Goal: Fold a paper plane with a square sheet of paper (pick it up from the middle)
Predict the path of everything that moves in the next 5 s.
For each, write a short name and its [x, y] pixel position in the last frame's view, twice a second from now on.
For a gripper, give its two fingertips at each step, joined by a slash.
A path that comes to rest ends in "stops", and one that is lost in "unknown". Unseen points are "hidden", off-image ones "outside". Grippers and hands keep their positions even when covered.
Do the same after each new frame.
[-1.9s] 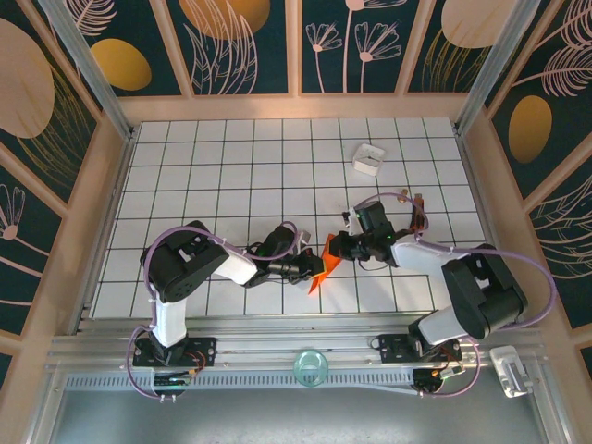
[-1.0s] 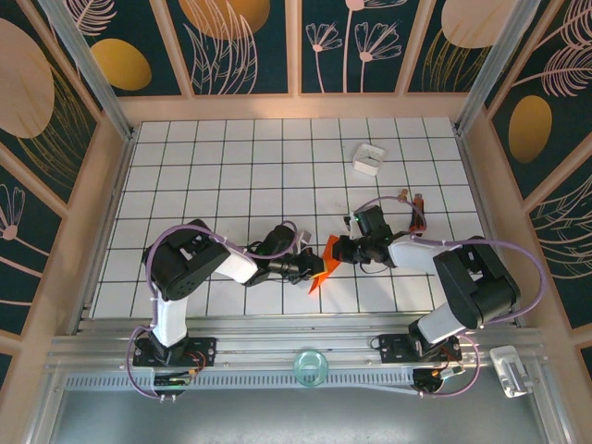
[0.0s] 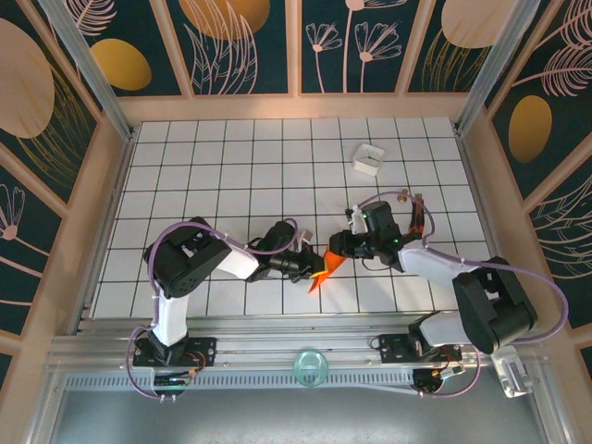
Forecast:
robot's left gripper: [327, 271]/[327, 270] [327, 271]/[327, 271] [327, 271]/[327, 271] [327, 271]/[328, 270] [321, 271]/[326, 268] [321, 276]/[327, 275] [325, 275]/[325, 275] [324, 279]/[324, 279] [324, 280]/[325, 279] [323, 280]/[325, 279] [316, 280]/[323, 280]
robot's right gripper: [329, 246]/[332, 246] [327, 255]/[328, 255] [333, 257]/[334, 257] [334, 257]/[335, 257] [335, 256]/[336, 256] [335, 256]/[336, 256] [335, 256]/[336, 256] [334, 244]/[337, 244] [337, 251]/[338, 251] [342, 260]/[343, 260] [344, 261]/[344, 261]

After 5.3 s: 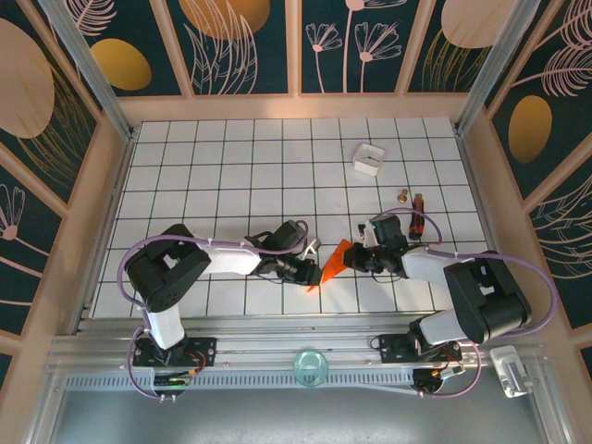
orange paper plane: [334, 264] [335, 263] [331, 260] [324, 255] stops
robot's left gripper: [316, 281]/[321, 281] [319, 281]/[320, 281] [318, 282]/[319, 282] [313, 278]/[314, 277] [308, 277]/[313, 277] [307, 281]/[313, 282] [309, 282]/[312, 283] stops
robot's right gripper: [344, 261]/[344, 261] [345, 260]/[345, 260] [342, 257]/[342, 257] [330, 245]/[330, 245] stops

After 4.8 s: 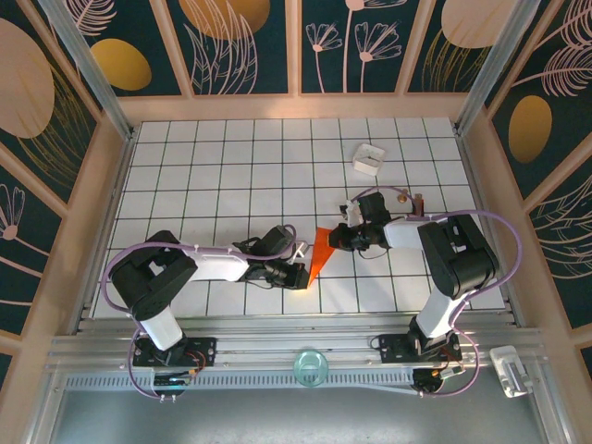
robot's left gripper: [306, 284]/[308, 284] [303, 283]/[309, 284] [315, 279]/[316, 279] [319, 282]/[319, 282] [315, 279]/[316, 279] [313, 278]/[313, 278] [312, 278]/[312, 278] [312, 279]/[312, 279] [311, 280]/[311, 280] [309, 282]/[309, 282] [308, 286]/[308, 286]

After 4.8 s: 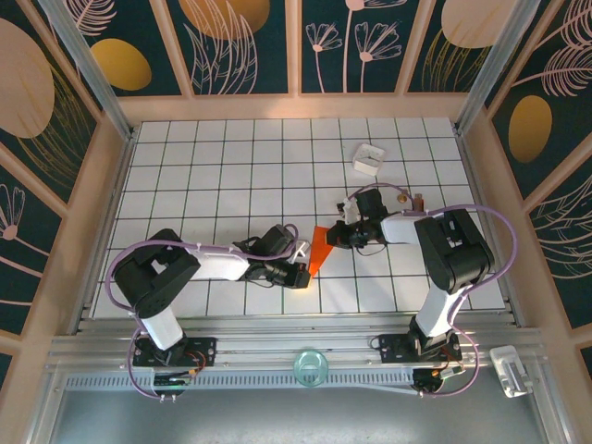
robot's left gripper: [308, 284]/[308, 284] [304, 292]/[305, 293] [317, 274]/[317, 274] [315, 276]/[316, 276] [315, 278]/[315, 278] [311, 281]/[312, 281] [307, 287]/[308, 287] [308, 284]/[308, 284] stops

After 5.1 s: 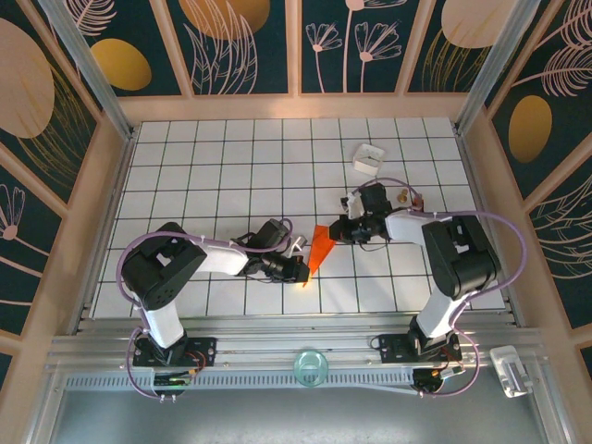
robot's left gripper: [309, 281]/[309, 281] [309, 281]/[309, 281] [309, 281]/[309, 281] [309, 281]/[309, 281] [309, 281]/[309, 281] [308, 282]/[308, 282] [306, 280]/[306, 280] [314, 267]/[314, 267] [310, 268]/[310, 268] stops
robot's right gripper: [328, 236]/[329, 237] [322, 251]/[322, 251] [312, 268]/[312, 268] [312, 269]/[312, 269] [312, 269]/[312, 269] [316, 259]/[316, 259] stops

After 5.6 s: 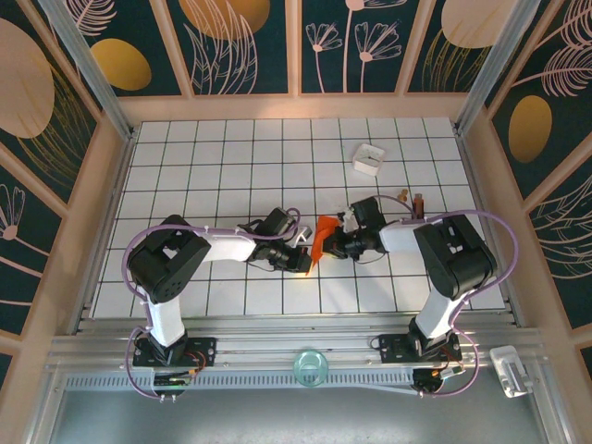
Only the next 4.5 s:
orange paper plane: [322, 240] [323, 240] [322, 239] [323, 239] [323, 241] [317, 242] [317, 242] [317, 242] [318, 242] [273, 219]
robot's left gripper: [307, 270]/[308, 270] [307, 270]/[308, 270] [307, 270]/[308, 271] [308, 271]/[308, 271] [307, 270]/[307, 270] [296, 251]/[305, 249] [297, 245]/[309, 240] [311, 235]/[319, 232] [316, 237]/[317, 237] [276, 208]/[276, 208]
robot's right gripper: [322, 251]/[322, 251] [328, 243]/[328, 243] [330, 237]/[330, 237] [342, 219]/[342, 219] [356, 205]/[356, 205] [333, 225]/[334, 225] [335, 239]/[335, 239] [335, 239]/[335, 239] [336, 239]/[336, 239] [352, 220]/[354, 221]

